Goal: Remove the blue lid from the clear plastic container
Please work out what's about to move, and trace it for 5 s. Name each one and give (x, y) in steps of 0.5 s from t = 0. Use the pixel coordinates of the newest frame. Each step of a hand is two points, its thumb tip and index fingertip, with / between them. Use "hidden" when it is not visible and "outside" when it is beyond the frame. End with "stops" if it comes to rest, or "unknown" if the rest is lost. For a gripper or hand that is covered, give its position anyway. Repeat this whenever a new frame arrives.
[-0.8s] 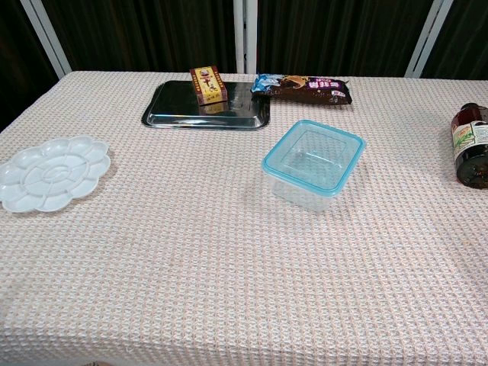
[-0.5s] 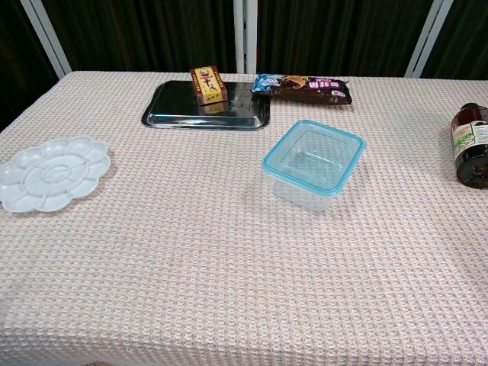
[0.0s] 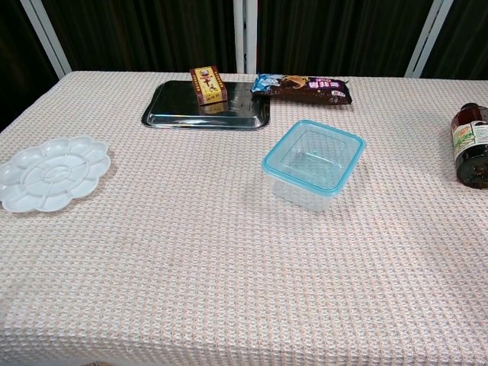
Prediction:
blue plastic lid: (314, 157) (314, 157) (297, 153) (272, 148) (272, 148) (272, 148) (272, 148) (272, 148) (273, 148) (262, 154) (252, 163)
clear plastic container: (312, 167) (312, 167) (296, 163) (271, 157) (271, 157) (271, 157) (271, 157) (271, 157) (272, 158) (261, 163) (252, 173)
left robot hand: outside outside outside outside (34, 143)/(93, 52) (153, 157)/(212, 82) (210, 167)/(261, 102) (237, 174)/(279, 116) (239, 177)/(278, 120) (228, 184)/(267, 124) (216, 196)/(259, 134)
right robot hand: outside outside (312, 180)/(258, 98) (237, 176)/(178, 96) outside outside outside outside outside (422, 187)/(386, 111) (358, 207)/(331, 145)

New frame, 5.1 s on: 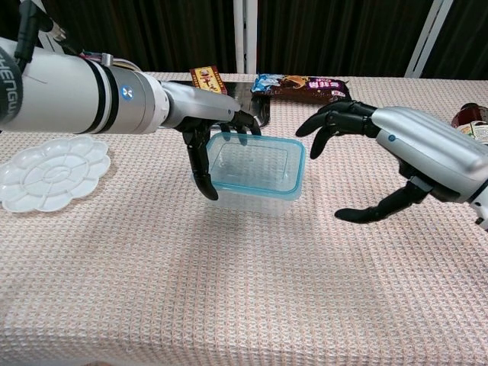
blue plastic lid: (252, 165) (251, 169) (253, 170) (254, 169) (253, 167) (253, 165) (248, 163) (251, 158) (254, 151) (271, 127) (358, 65)
clear plastic container: (251, 175) (250, 179) (252, 180) (254, 179) (253, 178) (251, 177) (247, 178) (251, 187) (251, 188) (257, 193) (257, 193)
left robot hand: (215, 198)/(258, 136) (215, 201)/(260, 140) (218, 202)/(262, 141) (219, 201)/(262, 140) (218, 201)/(260, 140) (217, 201)/(259, 141) (214, 202)/(254, 142) (216, 209)/(261, 146) (210, 207)/(257, 142) (191, 196)/(241, 133) (136, 155)/(175, 87)
right robot hand: (336, 214)/(313, 156) (310, 217)/(297, 181) (300, 213)/(284, 181) (292, 213)/(277, 182) (288, 208)/(273, 176) (286, 200)/(275, 168) (283, 195)/(273, 161) (278, 167)/(272, 153) (277, 156)/(273, 147) (295, 120)/(294, 114) (378, 54)/(376, 40)

